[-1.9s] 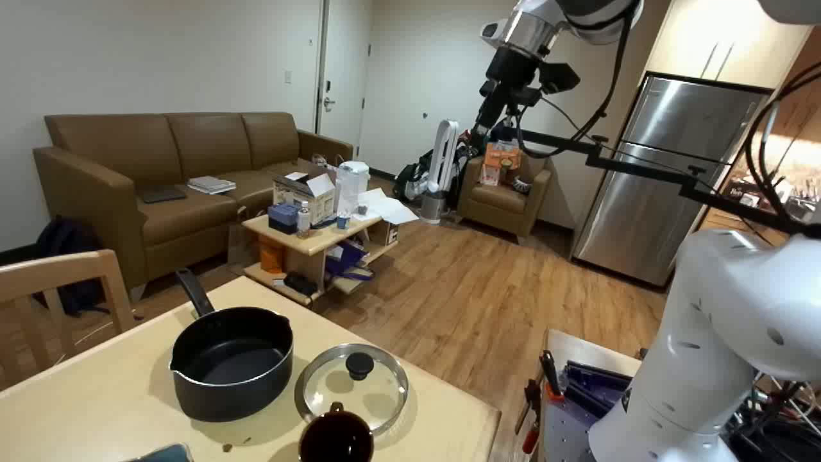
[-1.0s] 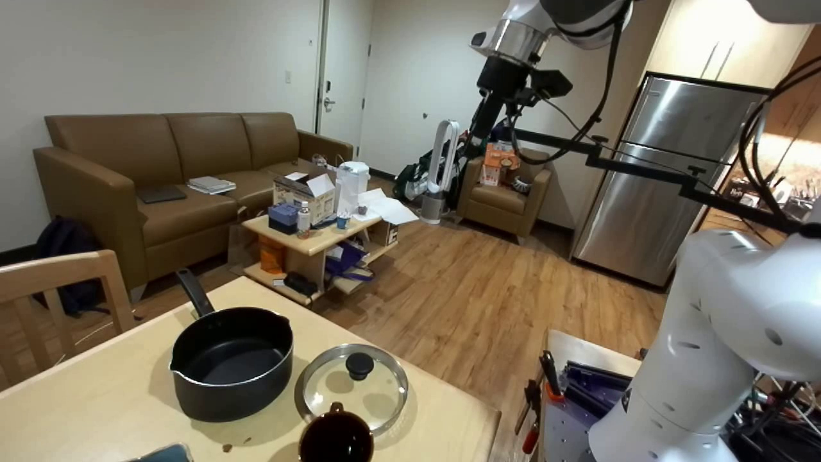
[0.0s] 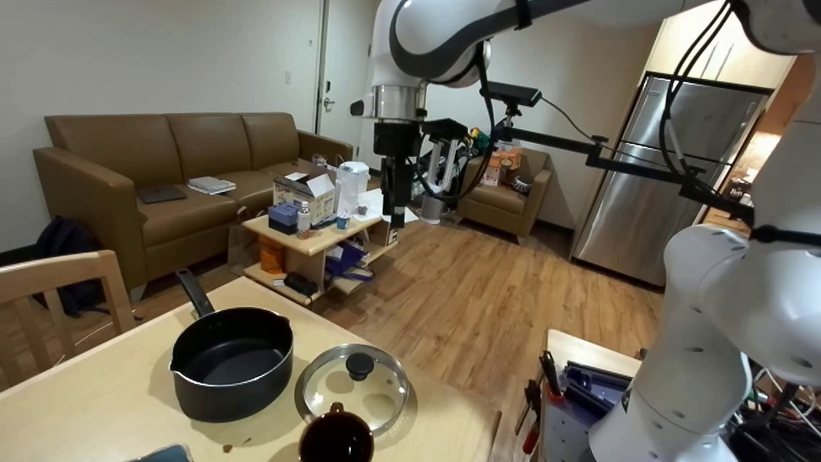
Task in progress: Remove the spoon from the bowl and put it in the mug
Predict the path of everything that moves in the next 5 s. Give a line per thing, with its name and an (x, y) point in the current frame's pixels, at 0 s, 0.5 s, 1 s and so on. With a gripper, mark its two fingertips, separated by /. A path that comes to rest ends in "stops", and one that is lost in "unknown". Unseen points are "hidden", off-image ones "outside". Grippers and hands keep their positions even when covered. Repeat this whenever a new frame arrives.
gripper: (390, 215)/(397, 227) (364, 238)/(382, 249) (311, 284)/(339, 294) (308, 284)/(339, 293) (276, 285)/(317, 291) (220, 294)/(269, 300) (184, 301)/(240, 305) (164, 311)/(224, 315) (128, 381)/(200, 377) (121, 445)/(196, 435) (82, 457)/(166, 446)

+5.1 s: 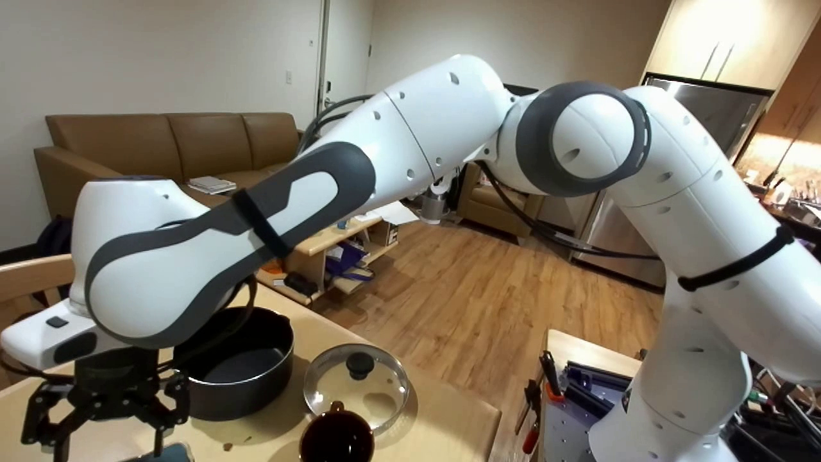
gripper: outside/(158, 450) outside/(143, 459) outside outside outside outside outside outside outside outside outside

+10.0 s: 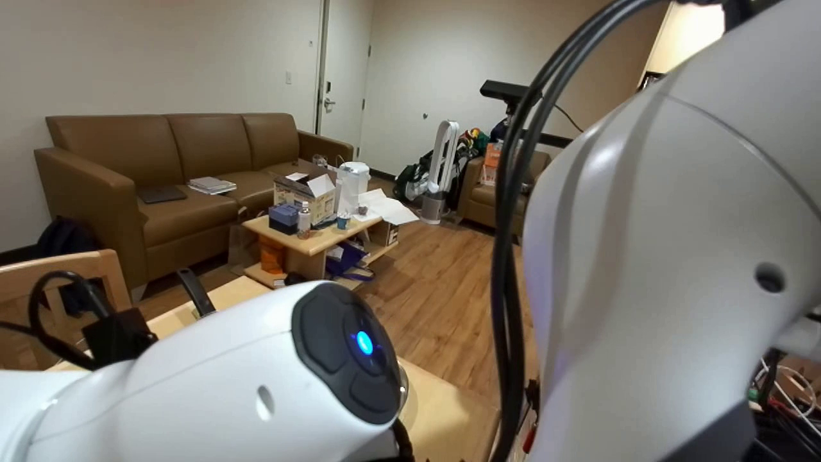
clear plastic spoon: hidden hidden hidden hidden (191, 349) (207, 351) (214, 336) (282, 325) (279, 339) (280, 346) (288, 360)
gripper: outside outside outside outside (151, 312)/(140, 328) (149, 317)/(138, 334) (152, 293)/(142, 309) (236, 298)/(230, 312) (248, 309)/(242, 323) (266, 313)/(261, 325) (227, 327)/(221, 340)

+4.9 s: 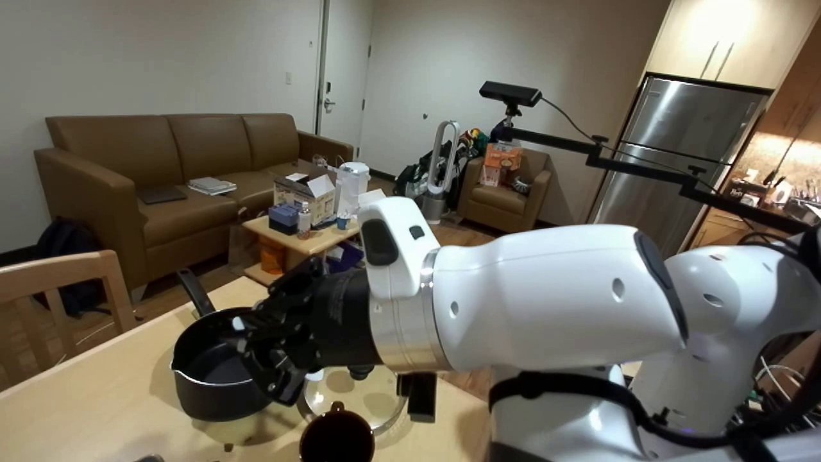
clear plastic spoon: (281, 352) (307, 383) (326, 406) (310, 422) (286, 418) (267, 399) (301, 402) (306, 407) (299, 413) (286, 408) (284, 388)
gripper: (235, 323)/(229, 337) (253, 349)/(246, 361) (306, 375)/(300, 384) (252, 399)/(246, 412) (243, 396)/(237, 409) (216, 374)/(209, 388) (256, 381)/(251, 394) (269, 382)/(264, 395) (251, 393)/(245, 407) (242, 390)/(237, 403) (245, 349)/(238, 361)

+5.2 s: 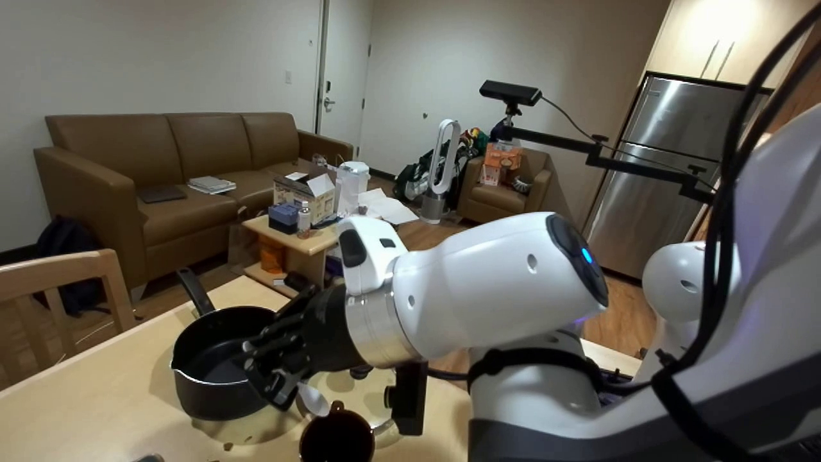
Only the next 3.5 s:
clear plastic spoon: (286, 379) (298, 383) (311, 387) (322, 388) (323, 378) (322, 385) (318, 435) (317, 456)
gripper: (246, 352)/(239, 363) (271, 369)/(265, 380) (278, 375)/(273, 385) (285, 359)/(280, 369) (284, 349)/(279, 358) (283, 347)/(278, 356) (283, 326)/(262, 359) (287, 320)/(261, 364)

